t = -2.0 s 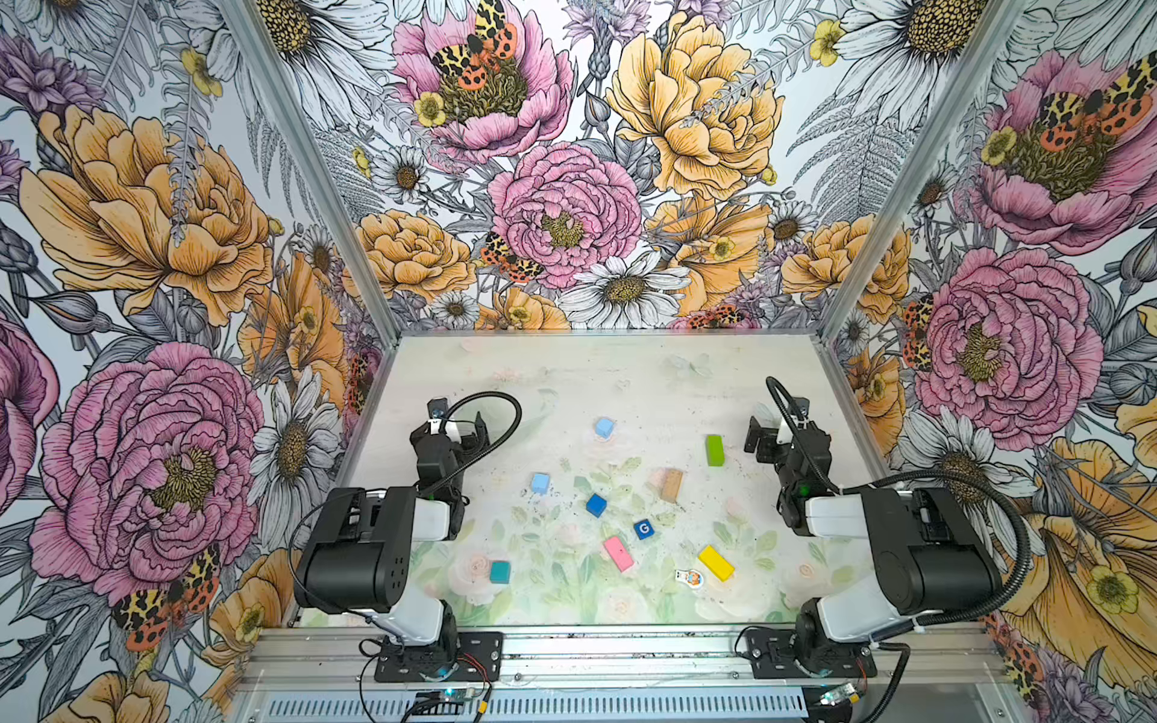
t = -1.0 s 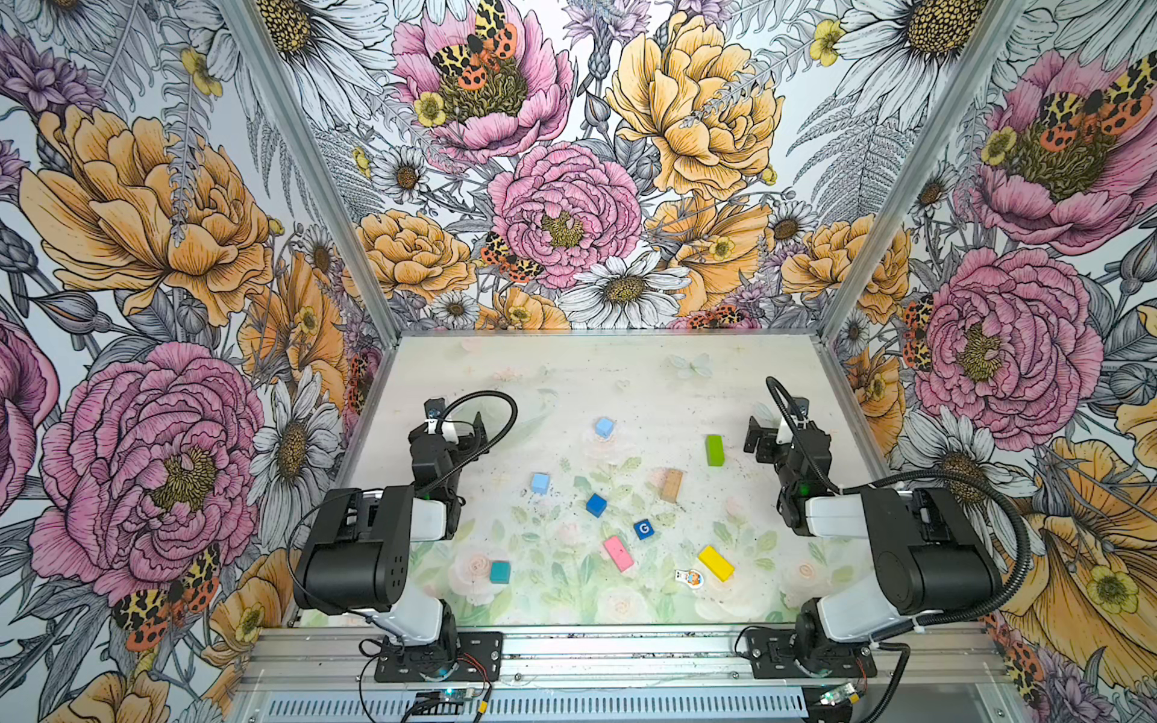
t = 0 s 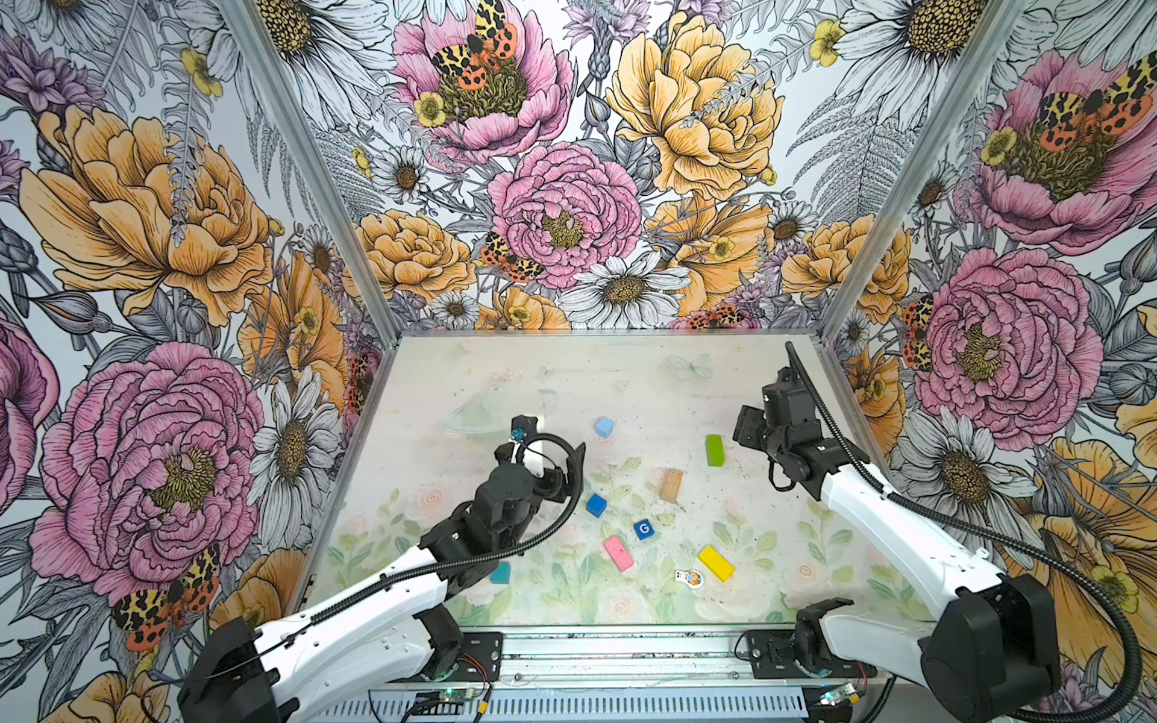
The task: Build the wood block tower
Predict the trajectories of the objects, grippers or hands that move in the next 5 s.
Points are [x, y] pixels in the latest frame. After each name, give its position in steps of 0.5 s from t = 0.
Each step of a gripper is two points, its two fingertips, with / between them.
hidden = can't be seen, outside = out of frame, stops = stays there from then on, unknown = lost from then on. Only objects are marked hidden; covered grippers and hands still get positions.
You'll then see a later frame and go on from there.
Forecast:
robot's left gripper: [534, 437]/[583, 446] [516, 481]/[563, 486] [520, 477]/[569, 482] [524, 471]/[573, 476] [521, 467]/[569, 472] [518, 467]/[566, 472] [518, 469]/[566, 474] [511, 478]/[557, 482] stops
robot's right gripper: [739, 418]/[771, 426] [716, 455]/[743, 460] [707, 452]/[726, 454] [699, 446]/[712, 448] [681, 442]/[694, 443] [679, 447]/[702, 447] [677, 441]/[704, 442] [664, 469]/[689, 469] [661, 486]/[681, 486] [662, 483]/[675, 483] [668, 454]/[680, 454]

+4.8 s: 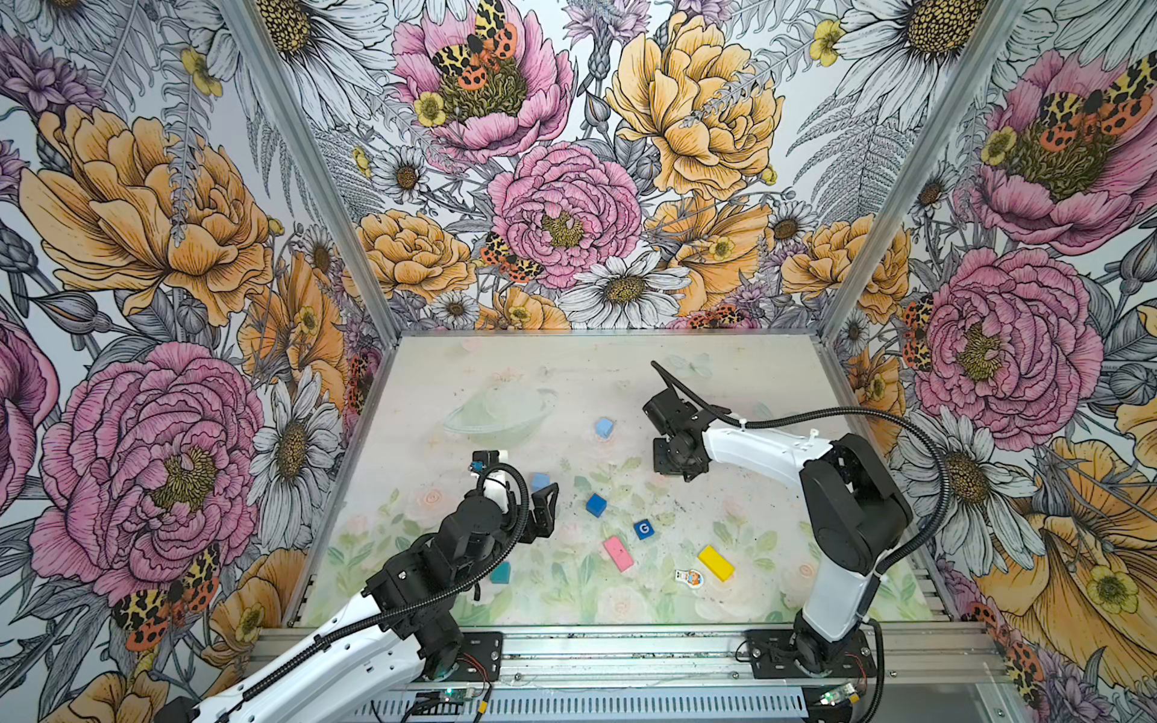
robot's right gripper: [667, 465]/[680, 465] [668, 448]/[681, 448] [663, 446]/[686, 446] [667, 427]/[705, 428] [664, 442]/[704, 443] [671, 448]/[693, 447] [670, 452]/[694, 452] [663, 456]/[692, 456] [648, 437]/[680, 436] [648, 436]/[685, 434] [655, 454]/[694, 452]

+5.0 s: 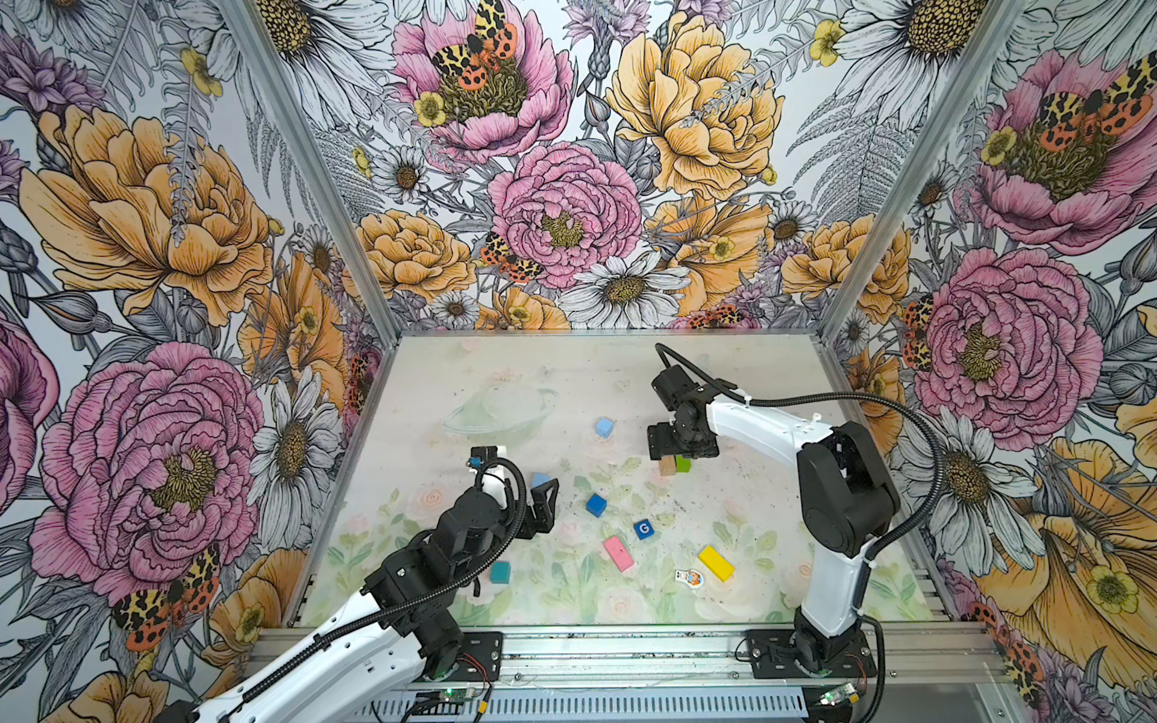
robot's right gripper: [655, 454]/[694, 452] [662, 458]/[686, 457] [656, 456]/[692, 453] [636, 418]/[668, 417] [647, 449]/[666, 447] [654, 477]/[671, 474] stops

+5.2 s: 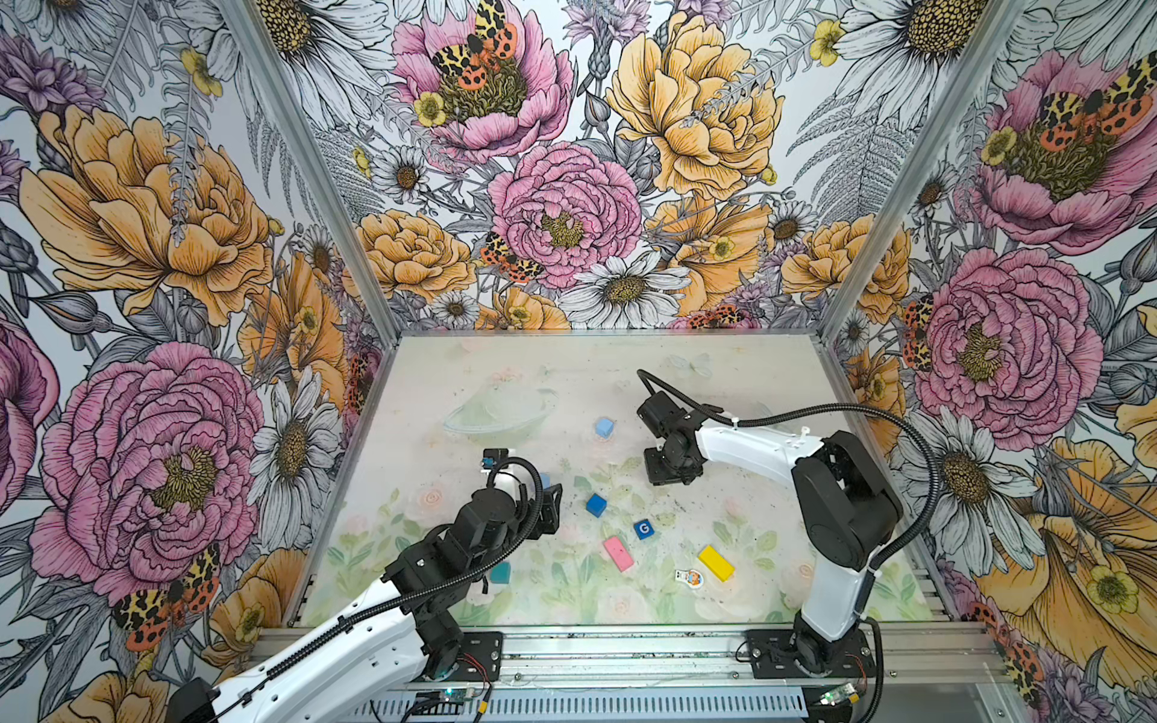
robot's left gripper: [514, 487]/[560, 488] [514, 487]/[561, 489] [515, 487]/[561, 489] [515, 486]/[562, 488] [549, 508]/[593, 522] [561, 526]/[607, 550] [571, 495]/[616, 518] [575, 490]/[619, 516] [558, 491]/[601, 516] [553, 495]/[596, 520] [551, 497]/[593, 521]
robot's right gripper: [655, 478]/[671, 476] [656, 481]/[672, 479] [654, 477]/[670, 475] [650, 475]/[670, 472] [683, 498]/[731, 502] [708, 513]/[757, 532] [726, 539]/[769, 565] [713, 546]/[757, 572] [696, 544]/[738, 571] [695, 548]/[734, 574] [699, 555]/[730, 575]

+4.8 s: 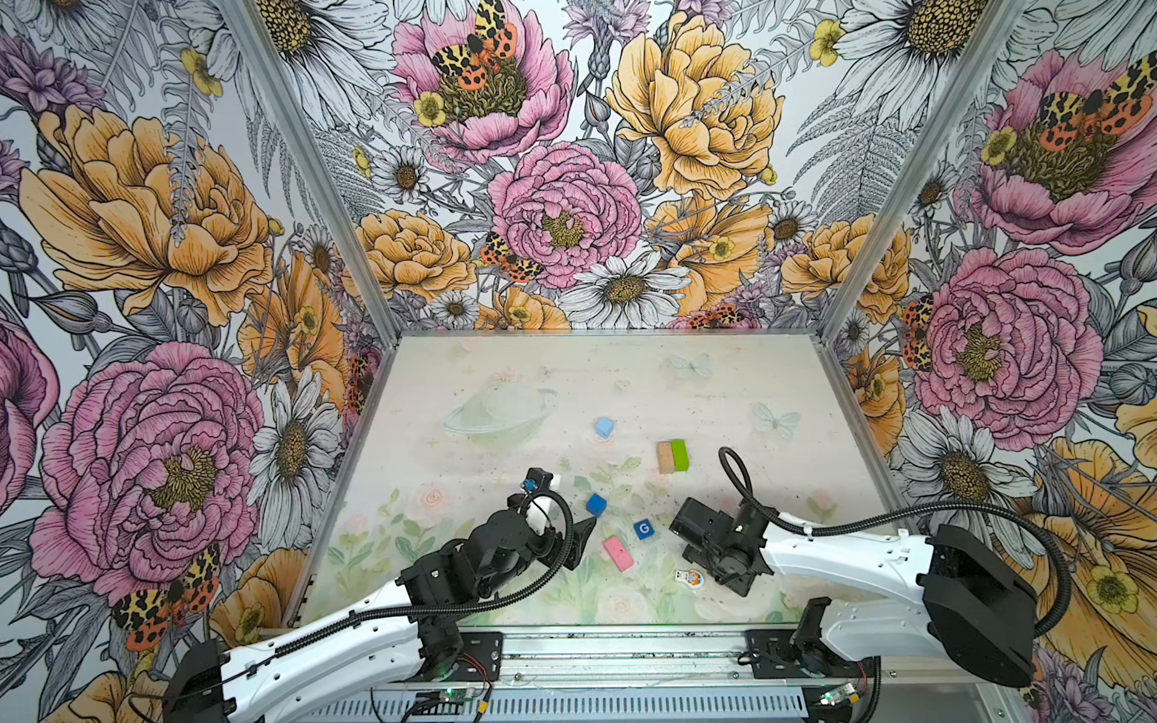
robot's left gripper: [552, 497]/[595, 521] [551, 497]/[593, 521] [550, 500]/[593, 522] [553, 496]/[596, 515] [551, 486]/[596, 502] [549, 480]/[595, 494] [545, 479]/[592, 490] [548, 476]/[594, 488] [550, 475]/[597, 487] stops
robot's right gripper: [697, 553]/[731, 576] [700, 552]/[729, 570] [683, 537]/[713, 546] [682, 475]/[713, 480] [671, 443]/[700, 443] [659, 449]/[686, 446] stops

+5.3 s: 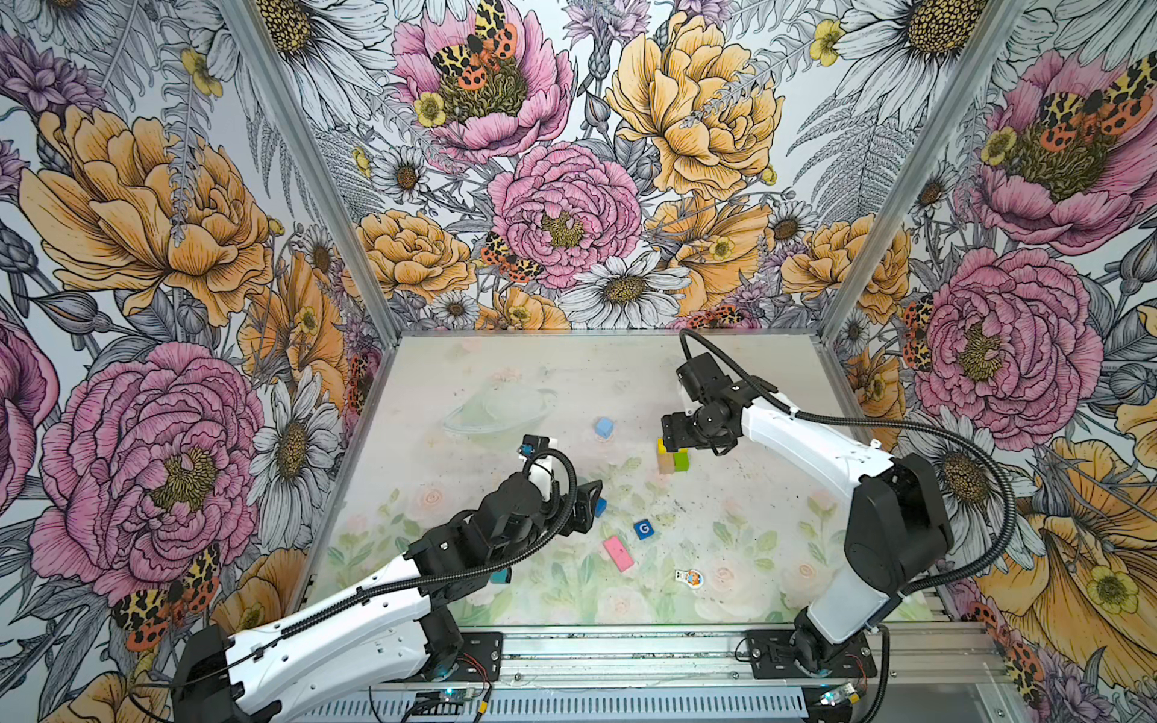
pink rectangular block: [618, 553] [618, 553] [618, 553] [618, 553] hidden hidden hidden hidden [721, 521] [718, 526] hidden
robot's left gripper: [555, 474]/[601, 485] [562, 520]/[606, 541] [550, 540]/[591, 562] [533, 541]/[575, 558] [529, 542]/[571, 555] [527, 542]/[567, 555] [522, 539]/[563, 551] [513, 521]/[557, 530] [530, 505]/[575, 514] stops
robot's right gripper: [664, 442]/[701, 439] [658, 495]/[696, 488] [657, 528]/[695, 522] [637, 541]/[665, 536] [606, 554]/[632, 546] [606, 553]/[622, 548] [611, 543]/[625, 539] [683, 497]/[698, 500] [714, 512]/[728, 518] [701, 512]/[729, 524] [691, 522]/[718, 534]

